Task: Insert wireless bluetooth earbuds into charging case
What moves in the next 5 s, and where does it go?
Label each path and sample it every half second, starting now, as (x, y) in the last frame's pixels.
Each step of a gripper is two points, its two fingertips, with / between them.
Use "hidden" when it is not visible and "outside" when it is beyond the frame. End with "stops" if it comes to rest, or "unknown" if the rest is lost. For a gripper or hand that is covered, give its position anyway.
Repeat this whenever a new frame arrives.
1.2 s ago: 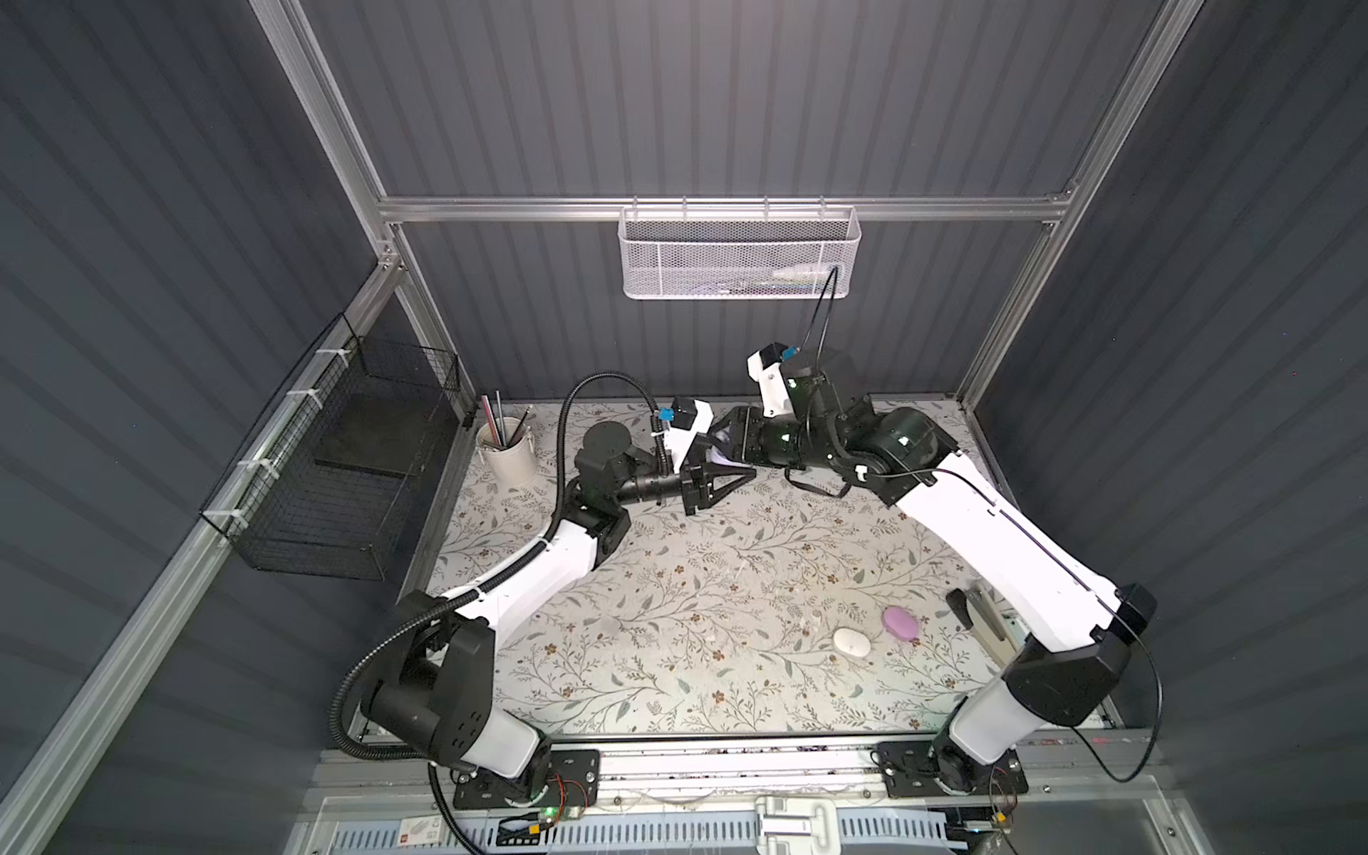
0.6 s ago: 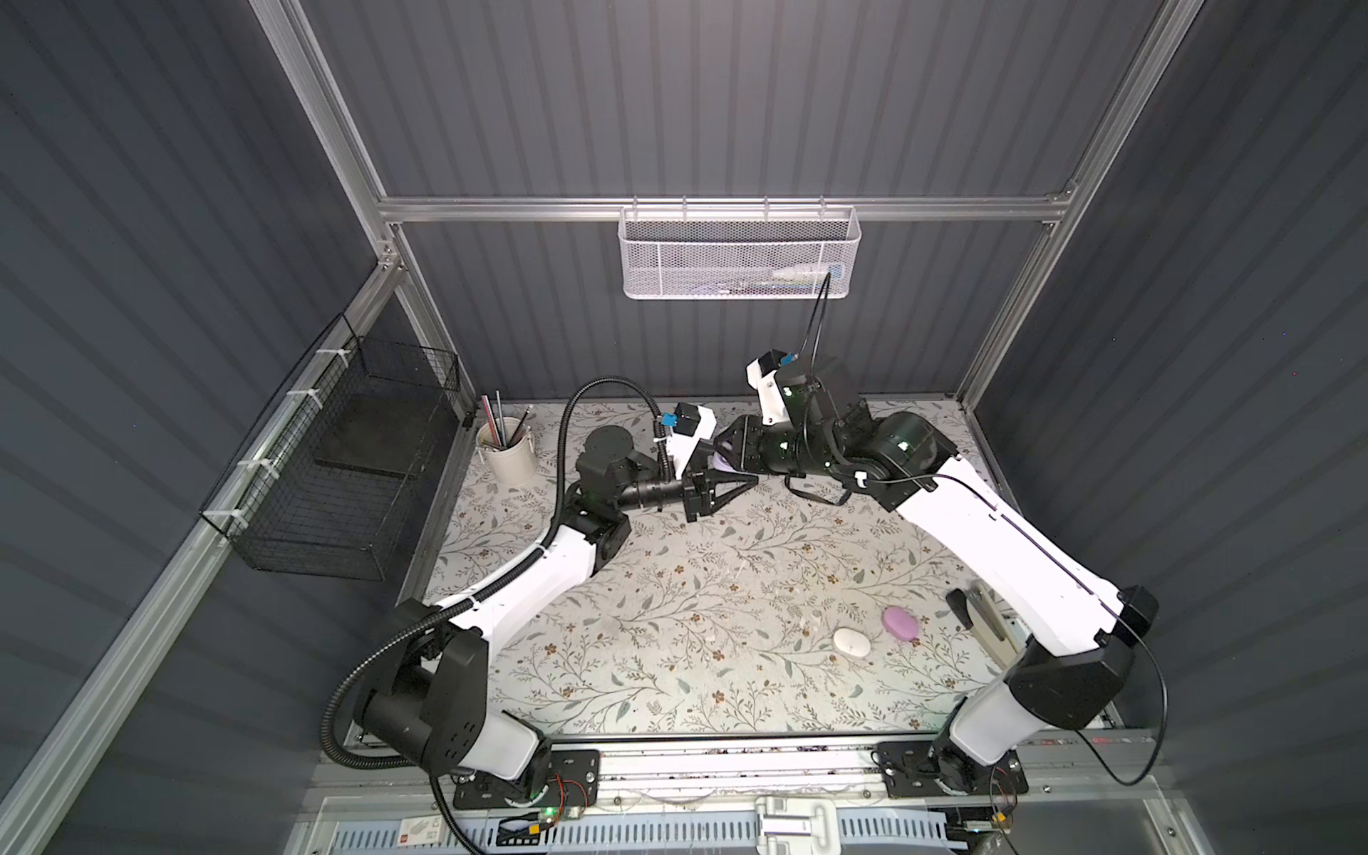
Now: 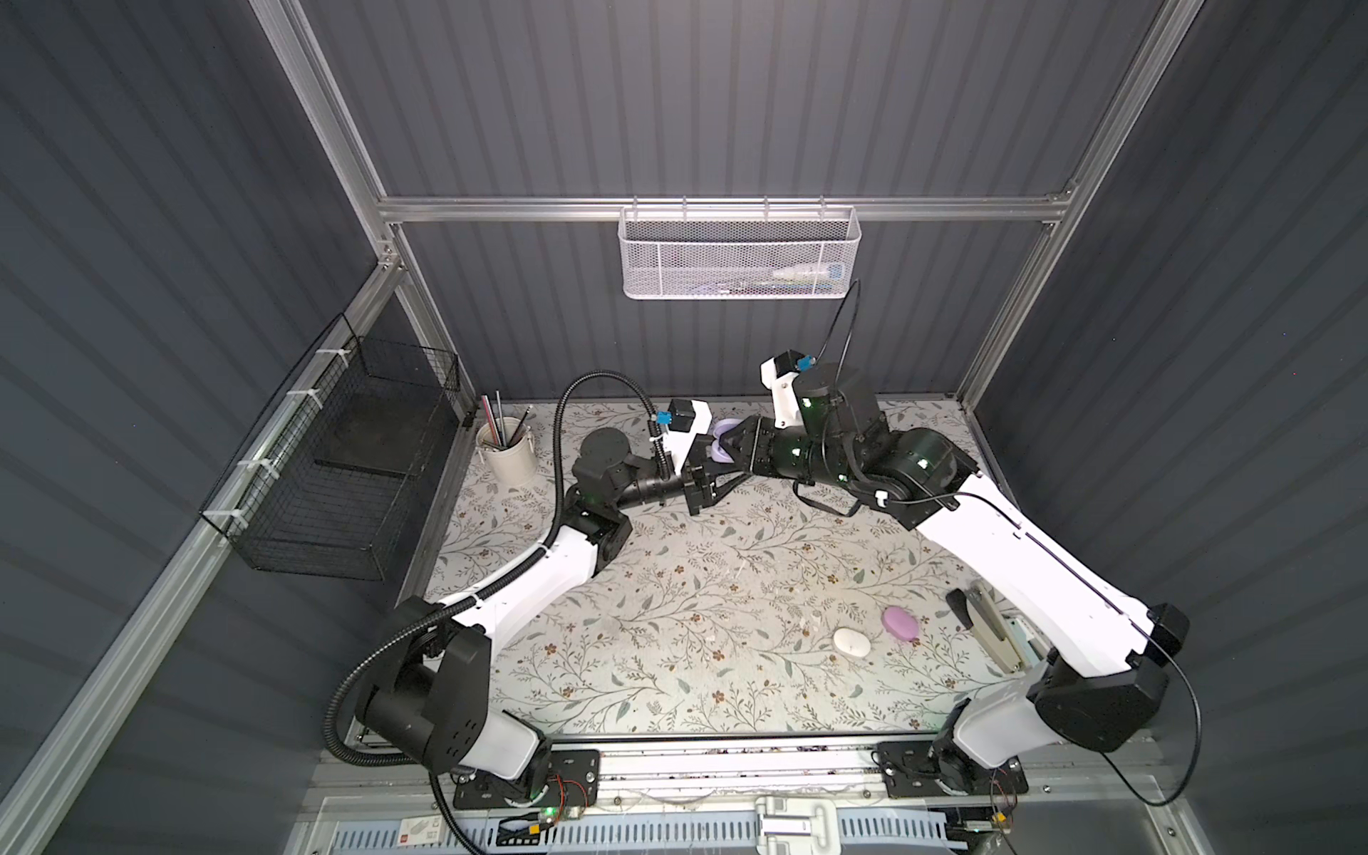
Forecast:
purple earbud charging case: (729, 442) (729, 442) (729, 443) (731, 447) (727, 451) (727, 454) (727, 455) hidden hidden (802, 584) (802, 584)
left gripper: (750, 472)/(720, 457) (750, 472)/(720, 457) (755, 468)/(722, 458) (754, 473)/(722, 462) (751, 474)/(720, 462) (752, 473)/(720, 462) (748, 481)/(717, 469) (728, 513)/(698, 506) (707, 545)/(679, 542) (676, 543)/(654, 543) (611, 534)/(605, 522)
right gripper: (725, 451)/(720, 438) (722, 449)/(718, 438) (743, 434)/(739, 424) (733, 412)/(729, 401) (730, 456)/(725, 443) (724, 454)/(715, 437) (728, 473)/(716, 451) (753, 519)/(746, 496) (779, 566)/(776, 540) (774, 586)/(774, 556) (842, 534)/(847, 502)

